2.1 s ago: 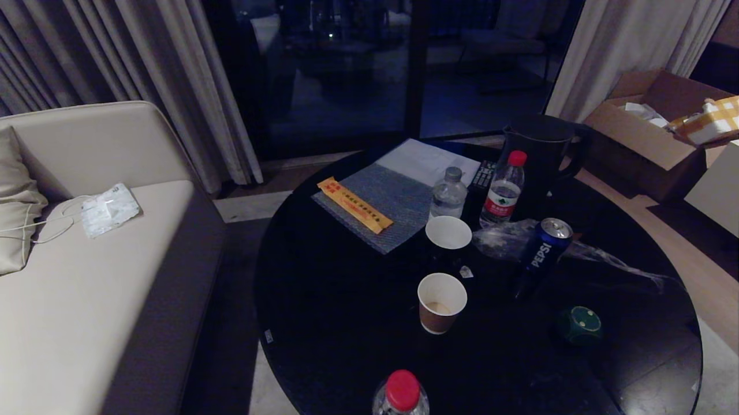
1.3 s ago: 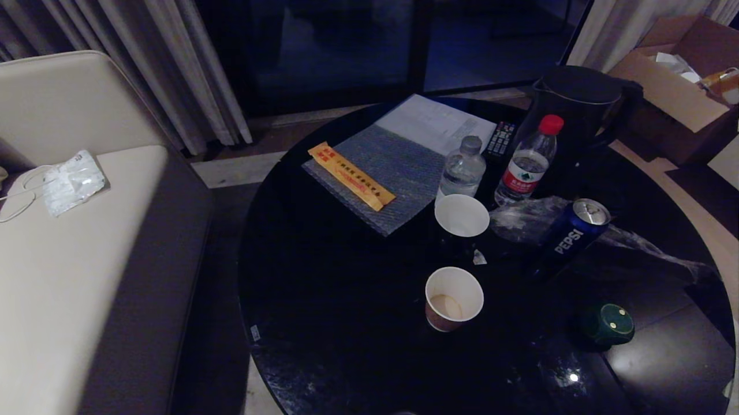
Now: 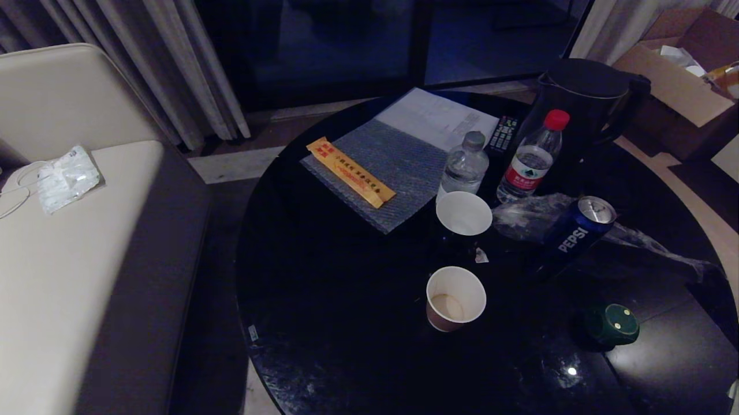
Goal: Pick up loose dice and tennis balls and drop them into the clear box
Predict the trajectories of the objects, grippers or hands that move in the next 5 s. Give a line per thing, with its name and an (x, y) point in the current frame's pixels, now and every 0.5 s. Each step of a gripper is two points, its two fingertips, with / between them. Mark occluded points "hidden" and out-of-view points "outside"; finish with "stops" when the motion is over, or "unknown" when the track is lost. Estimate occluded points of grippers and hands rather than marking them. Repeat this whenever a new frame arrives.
dark green die: (612, 326) (612, 326) (612, 326) (612, 326) (612, 326) (612, 326) (611, 326) (616, 325) (626, 326) (662, 352) (693, 378)
robot's right gripper: outside (683, 350)/(684, 350) (628, 338)/(661, 341) (602, 328)/(655, 332) (582, 305)/(640, 310) (586, 306)/(648, 312) (579, 318)/(640, 317) (583, 320)/(630, 319) (596, 322)/(628, 319) (633, 341)/(669, 337) (677, 389)/(717, 384)

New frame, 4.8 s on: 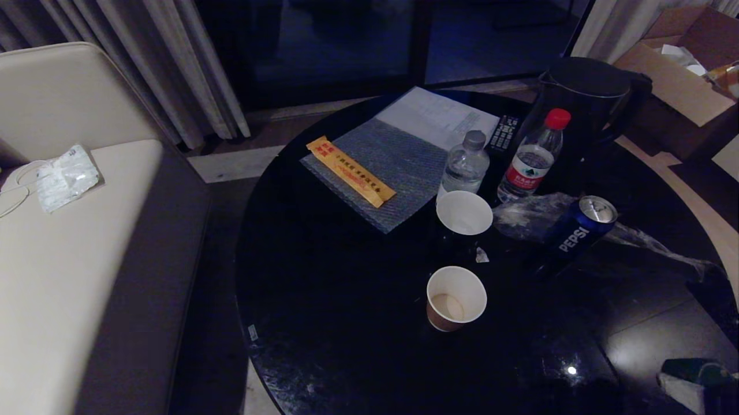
robot's right gripper: (662, 372)/(701, 366) (696, 413)/(737, 405) outside outside stops

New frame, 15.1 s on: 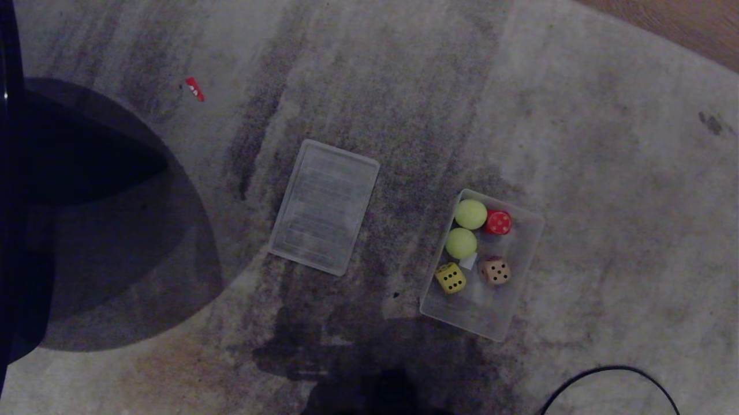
dark green die: hidden hidden hidden (591, 257) (543, 265) (507, 272) (493, 281) (480, 294) (480, 307) stops
robot's right gripper: outside outside (656, 289)/(689, 299) (559, 243)/(584, 257) (505, 255)/(528, 265) (492, 263)/(514, 272) (485, 277)/(507, 285) (478, 281)/(511, 292) (514, 295)/(549, 304) (600, 333)/(601, 333) (682, 391)/(683, 391)

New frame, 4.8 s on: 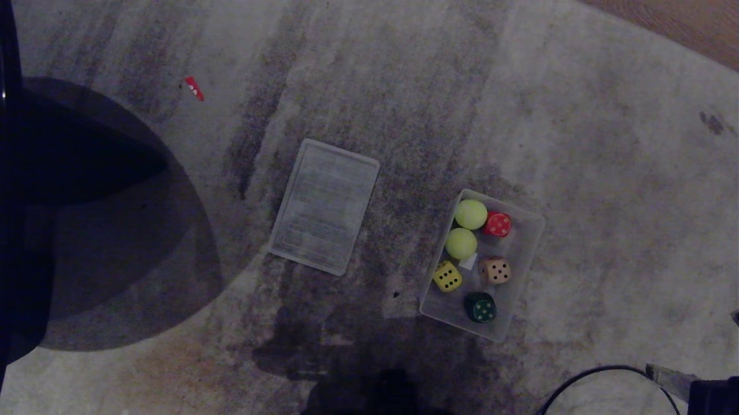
dark green die: (480, 307) (480, 307) (480, 307) (480, 307) (480, 307) (480, 307) (479, 309) (477, 311) (474, 316) (470, 327) (467, 338)
robot's right gripper: (651, 366)/(653, 366) outside outside outside outside outside stops

